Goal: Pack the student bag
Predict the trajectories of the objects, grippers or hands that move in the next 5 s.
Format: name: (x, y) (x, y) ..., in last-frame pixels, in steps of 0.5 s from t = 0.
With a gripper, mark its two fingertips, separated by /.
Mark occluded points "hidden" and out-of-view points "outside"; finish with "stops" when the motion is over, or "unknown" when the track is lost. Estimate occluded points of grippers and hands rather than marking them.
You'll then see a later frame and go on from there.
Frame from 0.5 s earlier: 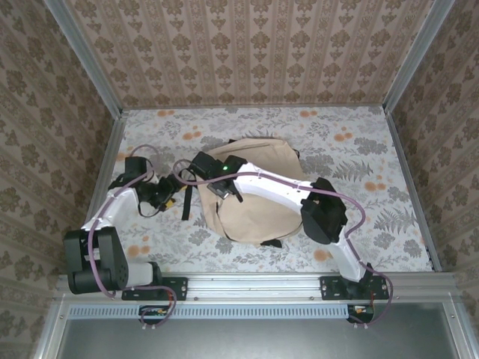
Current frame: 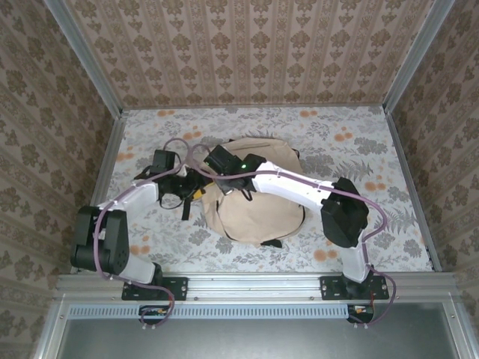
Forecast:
robot's left gripper: (205, 191)/(213, 183) (213, 187)/(221, 180) (215, 187)/(222, 181) (215, 188)/(222, 182) (216, 189)/(222, 183) (220, 187)/(226, 182) (225, 183)/(225, 183) (222, 180)/(222, 180) (218, 181)/(218, 181) (211, 190)/(219, 181) (219, 192)/(223, 186)
robot's right gripper: (230, 177)/(230, 176) (235, 175)/(239, 174) (232, 178)/(240, 175) (233, 176)/(237, 175) (233, 173)/(233, 173) (234, 176)/(235, 175) (237, 175)/(238, 175) (249, 171)/(250, 171) (257, 168)/(258, 168) (247, 168)/(248, 168) (245, 169)/(246, 169)

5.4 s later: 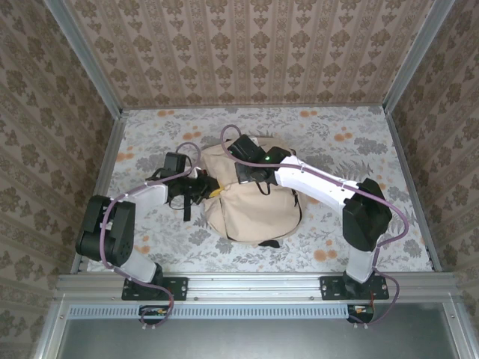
robot's left gripper: (221, 189)/(221, 189) (215, 189)/(215, 189) (211, 190)/(211, 190) (209, 192)/(209, 192) (217, 178)/(217, 178) (196, 158)/(209, 149) (133, 170)/(153, 154) (118, 188)/(143, 174) (134, 183)/(159, 177) (142, 177)/(168, 175) (139, 170)/(165, 168)
robot's right gripper: (249, 169)/(250, 169) (269, 170)/(269, 169) (282, 170)/(282, 170) (285, 175)/(285, 175) (295, 171)/(296, 171) (283, 155)/(308, 158) (341, 146)/(372, 156) (347, 167)/(375, 176) (329, 169)/(356, 172) (321, 169)/(348, 170) (324, 164)/(350, 165)

